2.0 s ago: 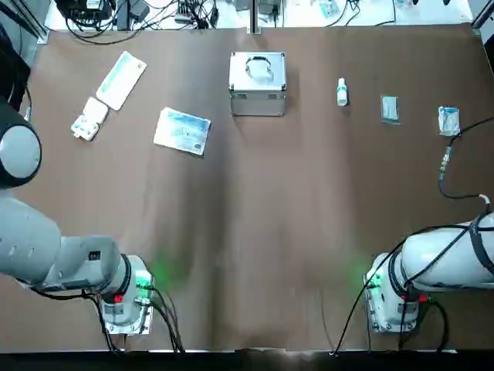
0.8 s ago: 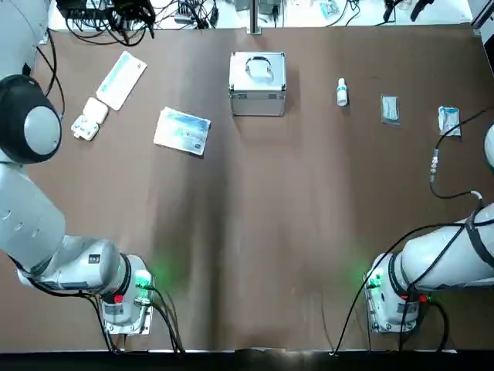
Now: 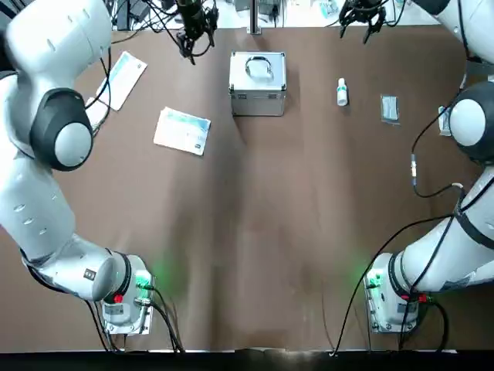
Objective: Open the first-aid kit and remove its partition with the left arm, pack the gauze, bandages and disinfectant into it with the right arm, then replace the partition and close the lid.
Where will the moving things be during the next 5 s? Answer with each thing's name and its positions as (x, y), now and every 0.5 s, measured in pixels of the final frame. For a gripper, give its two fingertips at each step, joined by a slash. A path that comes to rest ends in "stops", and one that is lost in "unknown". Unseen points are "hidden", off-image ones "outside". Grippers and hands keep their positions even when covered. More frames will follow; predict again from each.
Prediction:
left gripper: (194, 65)/(190, 59) (227, 67)/(225, 61) (237, 71)/(235, 64) (244, 76)/(243, 68) (251, 79)/(250, 71) (253, 80)/(253, 71) (254, 81)/(254, 72) (255, 77)/(254, 71) (255, 73)/(254, 70) stops
right gripper: (341, 38)/(364, 44) (334, 43)/(355, 56) (322, 42)/(339, 60) (310, 42)/(322, 63) (296, 45)/(305, 68) (285, 55)/(292, 78) (284, 59)/(290, 81) (284, 63)/(289, 85) (283, 65)/(287, 87) stops

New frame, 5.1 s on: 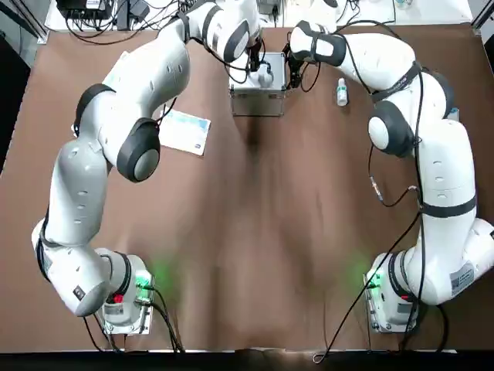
left gripper: (255, 72)/(254, 70) (255, 71)/(254, 69) (255, 69)/(254, 67) (255, 69)/(254, 66) (255, 71)/(254, 68) (255, 75)/(254, 72) (255, 79)/(255, 77) (255, 87)/(254, 82) (250, 92)/(250, 83) (239, 85)/(243, 75) (228, 79)/(236, 67)

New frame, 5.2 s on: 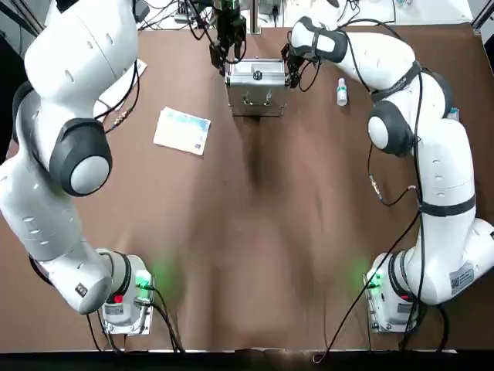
left gripper: (224, 77)/(233, 63) (218, 54)/(227, 49) (223, 48)/(240, 40) (231, 49)/(254, 37) (233, 48)/(255, 38) (232, 50)/(255, 42) (233, 57)/(255, 52) (234, 67)/(256, 63) (236, 73)/(257, 69) (238, 75)/(257, 73) (242, 77)/(259, 77)
right gripper: (284, 66)/(286, 88) (284, 65)/(287, 88) (283, 62)/(289, 85) (288, 57)/(296, 78) (306, 39)/(321, 57) (353, 22)/(373, 23) (366, 25)/(388, 23) (352, 41)/(374, 44) (348, 54)/(369, 56) (347, 63)/(367, 65) (344, 74)/(364, 76)

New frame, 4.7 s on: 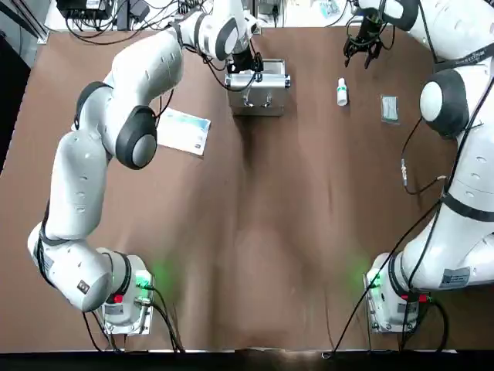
white partition tray: (258, 72) (258, 72) (258, 72) (258, 72) (258, 72) (258, 72) (258, 72) (258, 71) (258, 70) (256, 55) (237, 48)
left gripper: (239, 77)/(258, 75) (244, 78)/(260, 78) (249, 79)/(260, 80) (253, 79)/(260, 80) (254, 79)/(259, 80) (255, 80)/(259, 81) (255, 80)/(259, 81) (255, 79)/(259, 80) (252, 76)/(256, 76) (248, 62)/(251, 62) (228, 54)/(231, 54)
right gripper: (346, 66)/(366, 69) (342, 80)/(362, 83) (339, 90)/(358, 93) (338, 94)/(356, 97) (337, 95)/(355, 99) (336, 98)/(354, 101) (336, 102)/(351, 105) (336, 102)/(348, 105) (336, 101)/(347, 104) (336, 100)/(347, 103) (335, 96)/(347, 98)

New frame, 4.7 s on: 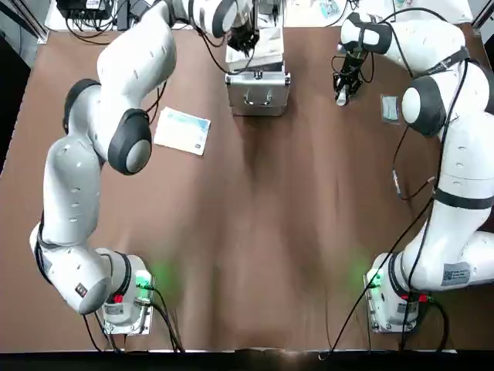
white partition tray: (255, 48) (228, 48) (200, 49) (197, 58) (194, 60) (196, 67) stops
small white disinfectant bottle: (343, 94) (342, 88) (341, 83) (317, 70) (287, 66) (271, 70) hidden hidden hidden hidden hidden
left gripper: (246, 56)/(249, 56) (219, 53)/(222, 53) (191, 51)/(194, 51) (190, 61)/(193, 60) (188, 64)/(191, 64) (184, 67)/(193, 66) (166, 37)/(184, 36) outside outside outside outside
right gripper: (336, 100)/(347, 103) (335, 94)/(346, 96) (334, 87)/(345, 90) (309, 75)/(321, 77) (280, 68)/(291, 71) (266, 71)/(276, 75) (266, 73)/(278, 76) (267, 71)/(285, 77) (295, 72)/(316, 79) (330, 74)/(351, 81) (356, 83)/(377, 85)

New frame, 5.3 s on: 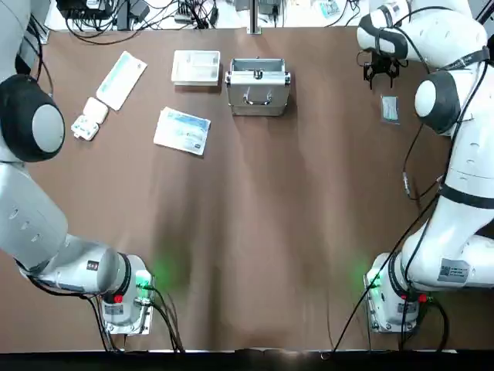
small clear bandage packet: (390, 109) (390, 109) (390, 109) (391, 109) (395, 111) (393, 112) (358, 108) (305, 88) (279, 68) hidden hidden
right gripper: (371, 90)/(391, 88) (373, 104)/(389, 101) (377, 106)/(393, 103) (383, 108)/(392, 106) (387, 108)/(390, 108) (385, 109)/(387, 108) (357, 99)/(359, 99) (309, 78)/(310, 78) (282, 59)/(284, 60) (268, 61)/(270, 62) (258, 71)/(261, 72)

